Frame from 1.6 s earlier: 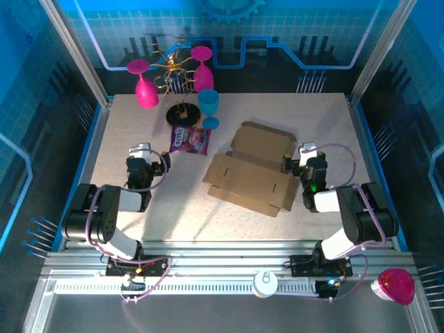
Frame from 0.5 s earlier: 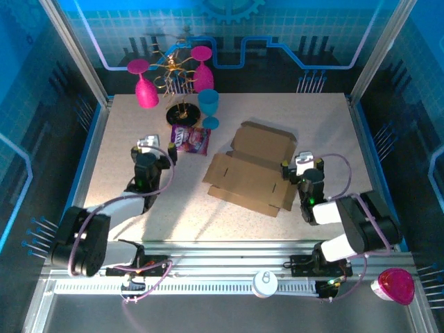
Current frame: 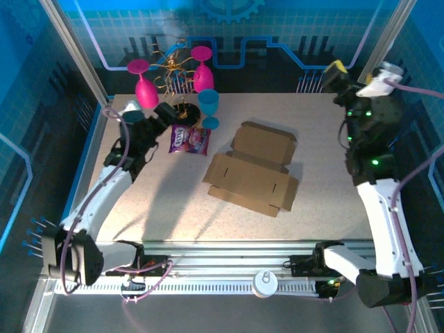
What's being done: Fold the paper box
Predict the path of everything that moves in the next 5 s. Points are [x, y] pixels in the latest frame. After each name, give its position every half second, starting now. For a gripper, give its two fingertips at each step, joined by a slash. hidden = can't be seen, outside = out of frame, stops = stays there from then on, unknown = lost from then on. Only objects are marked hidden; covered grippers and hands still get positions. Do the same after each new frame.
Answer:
brown cardboard box: [253, 170] [253, 170] [253, 169] [253, 169] [253, 169] [255, 169] [255, 167] [258, 159] [258, 154] [258, 148] [258, 143]
robot's left gripper: [155, 123]/[169, 108] [207, 180]/[214, 172] [211, 185]/[216, 177] [207, 188]/[213, 180] [209, 182]/[212, 176] [205, 176]/[210, 169] [210, 174]/[210, 173] [216, 157]/[216, 157] [217, 152]/[217, 151] [218, 146]/[218, 146] [220, 132]/[220, 132]
robot's right gripper: [335, 65]/[364, 75] [264, 170]/[271, 174] [259, 181]/[264, 184] [258, 181]/[262, 184] [258, 180]/[262, 183] [257, 180]/[262, 183] [257, 179]/[262, 183] [266, 152]/[277, 158] [292, 142]/[304, 155] [279, 150]/[291, 163] [232, 172]/[251, 155]

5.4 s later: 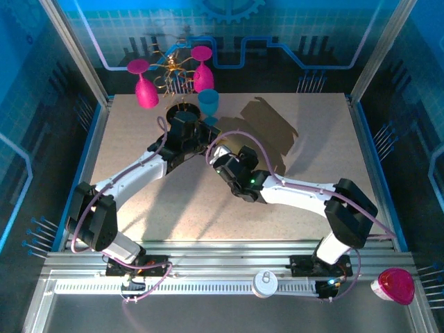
brown cardboard box: [258, 138] [270, 115] [278, 108] [270, 119] [265, 124] [263, 127] [260, 132] [260, 137] [264, 152] [267, 165] [261, 170]
robot's left gripper: [220, 134]/[220, 134] [214, 100]/[221, 79] [209, 106]/[215, 97] [208, 107]/[214, 106] [210, 107]/[216, 109] [199, 111]/[205, 111] [205, 116]/[209, 116] [208, 117]/[211, 116] [210, 121]/[216, 118] [227, 123]/[238, 124] [236, 129]/[247, 140]
robot's right gripper: [241, 159]/[247, 150] [273, 118]/[274, 117] [300, 105]/[301, 105] [295, 114]/[296, 114] [293, 118]/[293, 118] [292, 121]/[292, 120] [289, 122]/[289, 122] [291, 123]/[292, 123] [290, 142]/[291, 142] [284, 136]/[285, 136] [272, 144]/[273, 144]

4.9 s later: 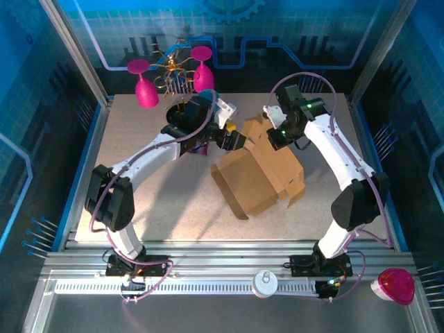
brown cardboard box: [262, 169] [260, 171] [260, 170] [263, 159] [267, 135] [260, 128] [258, 139] [256, 148] [254, 150] [253, 152] [253, 153]
robot's left gripper: [235, 129]/[246, 139] [239, 124]/[250, 135] [245, 130]/[245, 130] [227, 137]/[228, 137] [226, 136]/[226, 136] [227, 140]/[227, 140] [222, 155]/[222, 155] [221, 157]/[221, 157] [217, 158]/[217, 158] [212, 158]/[212, 158] [212, 158]/[212, 158]
robot's right gripper: [273, 143]/[274, 143] [271, 147]/[271, 146] [266, 144]/[270, 142] [267, 118]/[283, 124] [265, 119]/[269, 138] [252, 91]/[259, 108] [238, 103]/[249, 116] [237, 113]/[241, 118] [239, 124]/[241, 127] [242, 119]/[245, 123] [241, 123]/[241, 125]

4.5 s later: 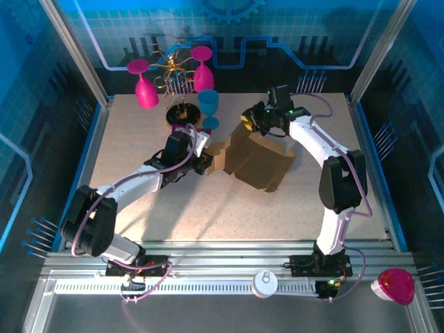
brown cardboard box: [253, 152] [253, 153] [253, 155] [252, 158] [249, 159] [247, 160] [247, 160] [246, 159] [246, 158] [245, 159] [242, 160]
robot's left gripper: [212, 158]/[212, 158] [212, 158]/[212, 158] [210, 157]/[210, 157] [208, 157]/[210, 158] [194, 135]/[202, 128] [219, 127]/[222, 117] [218, 135]/[222, 125] [224, 138]/[228, 128] [227, 133]/[229, 129] [227, 133]/[227, 132] [223, 134]/[224, 133]
robot's right gripper: [242, 119]/[245, 124] [241, 123]/[241, 125] [241, 124]/[242, 127] [244, 127]/[244, 128] [247, 126]/[247, 126] [246, 125]/[246, 126] [248, 126]/[248, 126] [249, 124]/[249, 124] [250, 121]/[250, 122] [251, 121]/[252, 127] [251, 125]/[251, 128]

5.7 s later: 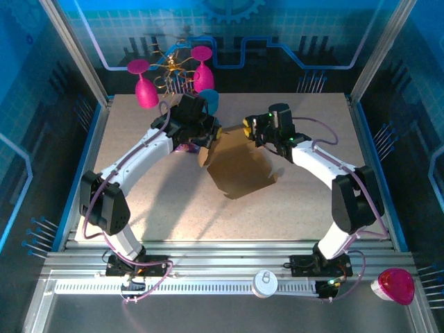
brown cardboard box: [239, 160] [240, 158] [241, 155] [249, 155] [254, 152] [255, 151] [255, 152] [257, 151] [258, 148] [257, 143] [259, 143]
robot's left gripper: [219, 132]/[219, 132] [218, 132]/[218, 131] [210, 137]/[215, 125] [188, 167]/[189, 165] [216, 156]/[216, 155] [221, 150]/[221, 144] [224, 151]/[225, 145] [224, 154]/[224, 148] [220, 150]/[220, 144] [223, 141]/[222, 135] [228, 141]/[227, 136]
robot's right gripper: [245, 122]/[245, 127] [241, 121]/[241, 123] [245, 128]/[245, 128] [259, 119]/[259, 120] [269, 118]/[269, 118] [273, 119]/[273, 119] [274, 117]/[274, 117] [277, 116]/[277, 116] [277, 117]/[277, 117] [278, 112]/[278, 112] [278, 111]/[278, 111]

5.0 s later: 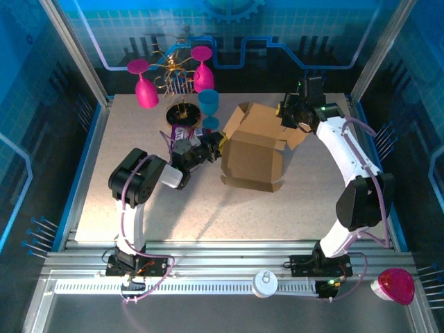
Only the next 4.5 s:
brown cardboard box: [259, 143] [259, 148] [258, 154] [258, 158] [257, 162] [256, 165] [254, 168] [254, 168] [256, 166] [258, 161]
robot's left gripper: [228, 141]/[227, 136] [230, 145]/[231, 140] [213, 163]/[217, 155] [197, 160]/[202, 153] [205, 157]/[211, 155] [209, 163]/[217, 167] [207, 171]/[215, 175] [212, 168]/[219, 172] [217, 169]/[221, 173] [221, 166]/[227, 169]
robot's right gripper: [278, 111]/[278, 111] [278, 110]/[278, 110] [271, 120]/[271, 120] [257, 128]/[257, 128] [256, 129]/[256, 129] [251, 133]/[251, 133] [248, 137]/[248, 138] [247, 137]/[247, 138] [247, 137]/[247, 137] [249, 134]/[249, 134]

